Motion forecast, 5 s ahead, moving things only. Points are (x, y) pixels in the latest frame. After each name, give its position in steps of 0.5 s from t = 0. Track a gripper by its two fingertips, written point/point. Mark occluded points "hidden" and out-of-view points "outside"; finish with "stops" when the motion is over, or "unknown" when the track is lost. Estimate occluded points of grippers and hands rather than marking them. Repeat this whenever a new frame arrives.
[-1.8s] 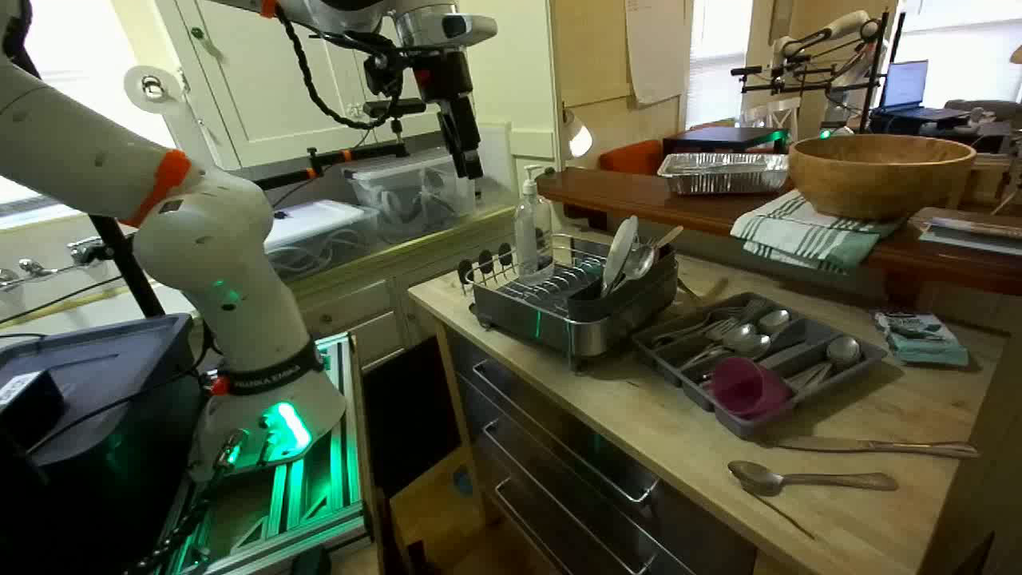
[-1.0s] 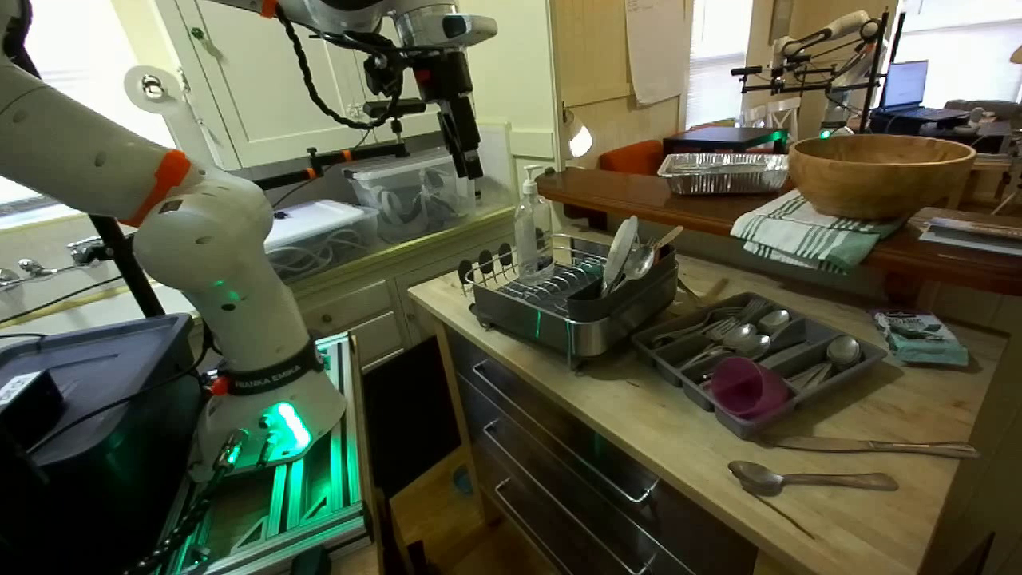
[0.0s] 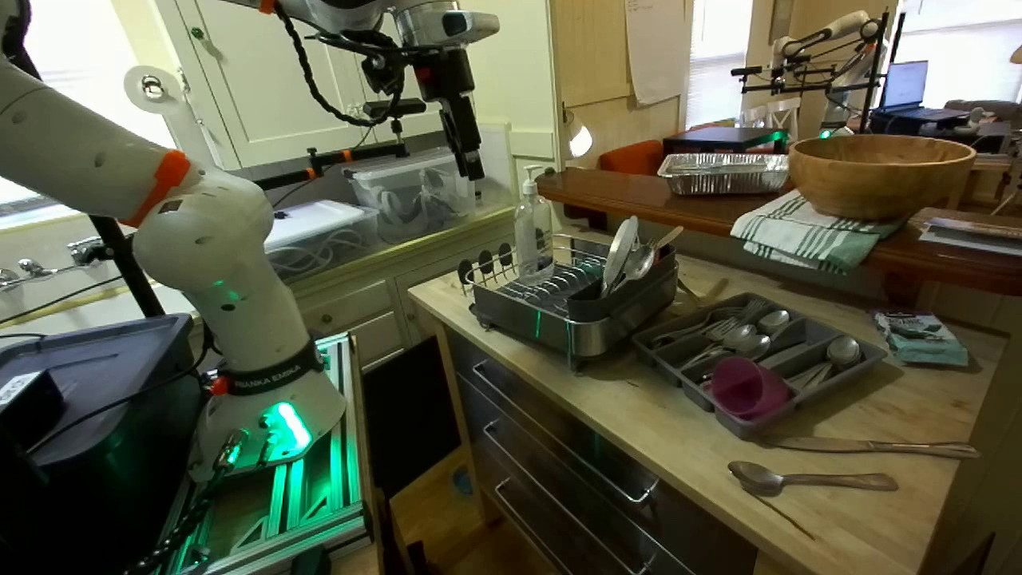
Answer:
gripper: (478, 180)/(469, 177) (523, 178)/(510, 165) (554, 176)/(537, 158) (574, 159)/(546, 150) (626, 175)/(587, 172) (640, 194)/(597, 188) (653, 185)/(611, 190) (625, 208)/(592, 215) (612, 221)/(585, 227) (618, 220)/(591, 226) (641, 225)/(612, 230)

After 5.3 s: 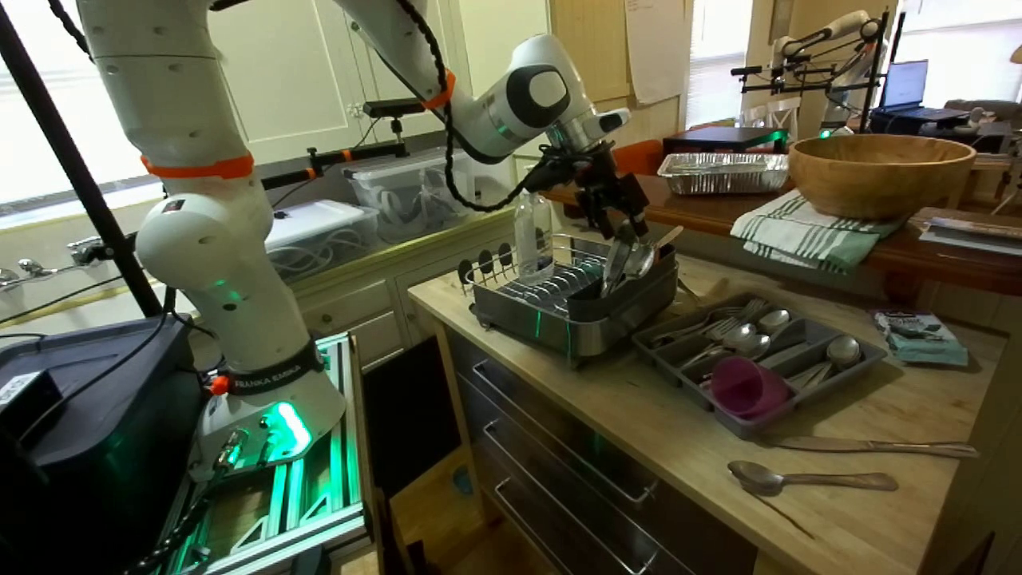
silver table knife: (610, 275) (610, 275) (607, 273) (602, 266) (597, 224) (592, 199) (584, 213) (575, 230) (569, 257) (579, 263) (577, 269)
gripper: (643, 234)/(612, 238) (642, 245)/(617, 247) (617, 240)/(612, 241) (613, 232)/(613, 232) (608, 191)/(607, 191) (600, 128)/(599, 129) (609, 155)/(608, 155) (590, 194)/(589, 193) (596, 227)/(595, 226) (604, 229)/(603, 229) (606, 247)/(605, 246)

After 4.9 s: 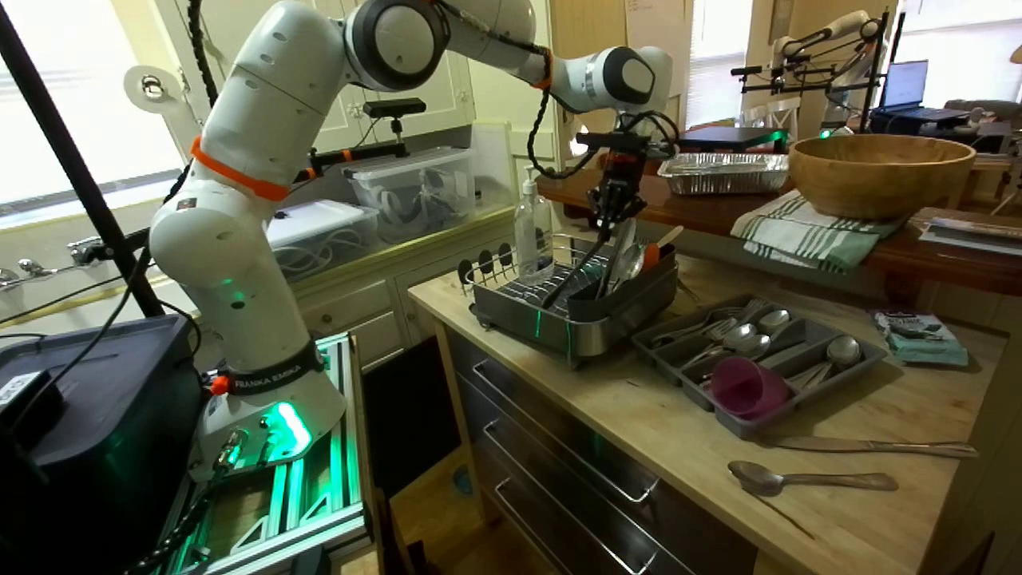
silver table knife: (577, 268) (579, 270) (579, 272) (577, 273) (575, 276) (570, 279) (557, 300) stops
gripper: (605, 242)/(604, 242) (609, 248)/(608, 247) (609, 246)/(608, 245) (603, 250)/(602, 249) (602, 260)/(601, 260) (593, 263)/(592, 263) (604, 264)/(587, 259) (616, 232)/(581, 228) (615, 180)/(578, 192) (631, 160)/(600, 185) (622, 168)/(598, 193)

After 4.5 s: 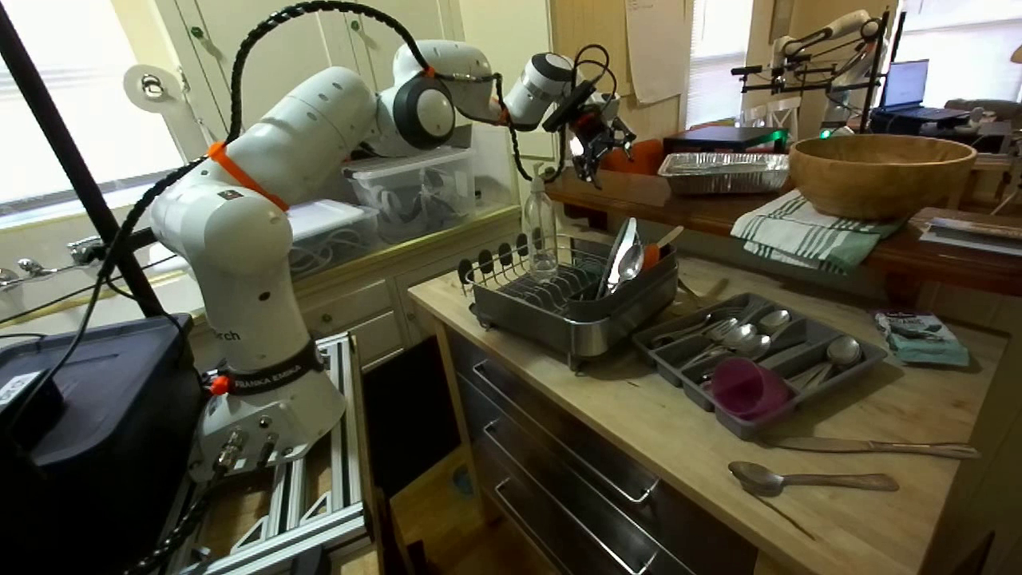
gripper: (632, 160)/(601, 186) (622, 167)/(598, 192) (639, 138)/(615, 169) (604, 151)/(592, 179) (541, 161)/(547, 191) (494, 146)/(510, 181) (498, 148)/(513, 183) (509, 138)/(521, 173) (499, 171)/(514, 199) (503, 172)/(516, 198) (522, 185)/(526, 198)

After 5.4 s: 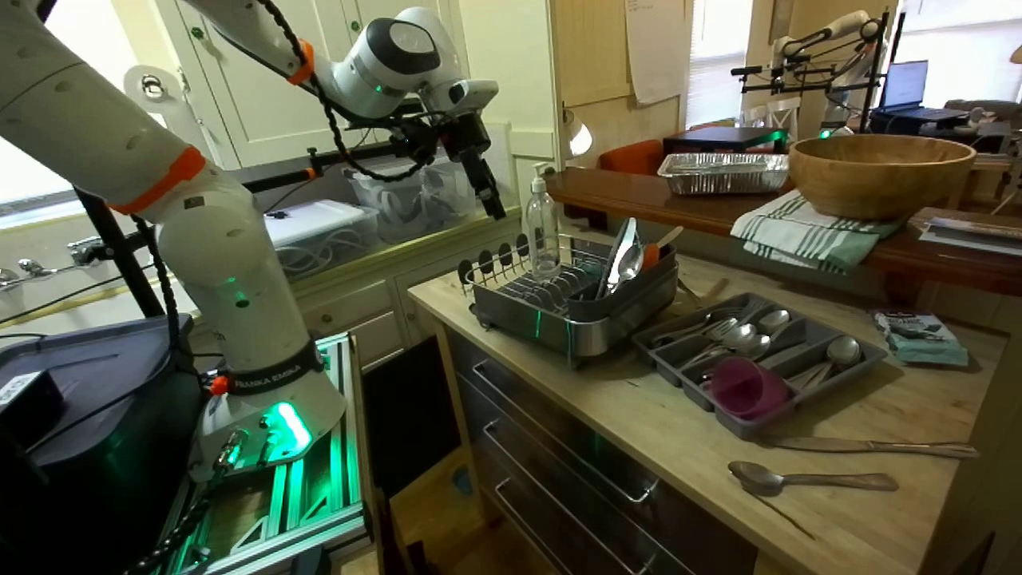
gripper: (496, 214)/(502, 219) (483, 229)/(495, 232) (496, 224)/(504, 225) (551, 224)/(544, 209) (551, 269)/(544, 251) (562, 260)/(552, 244) (609, 248)/(592, 236) (618, 248)/(599, 239) (627, 260)/(612, 249) stops

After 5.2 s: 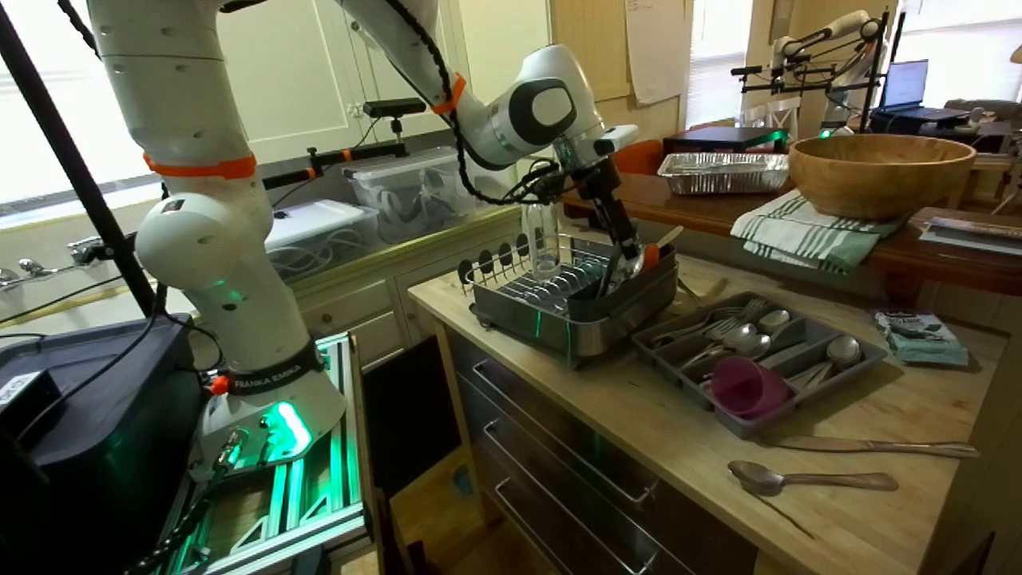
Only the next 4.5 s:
silver serving spoon: (618, 281) (620, 283) (624, 284) (626, 281) (621, 250) (635, 220) (665, 197) (685, 224) (694, 237) (695, 236)
pointed silver serving utensil: (613, 268) (615, 270) (618, 272) (619, 265) (617, 223) (631, 187) (664, 166) (686, 189) (695, 204) (696, 203)
gripper: (633, 257)/(620, 246) (636, 269)/(630, 259) (633, 281)/(631, 277) (636, 270)/(634, 268) (634, 210)/(634, 210) (647, 176)/(647, 176) (680, 145)/(680, 145) (705, 177)/(705, 176) (716, 193)/(715, 192) (732, 191)/(730, 190)

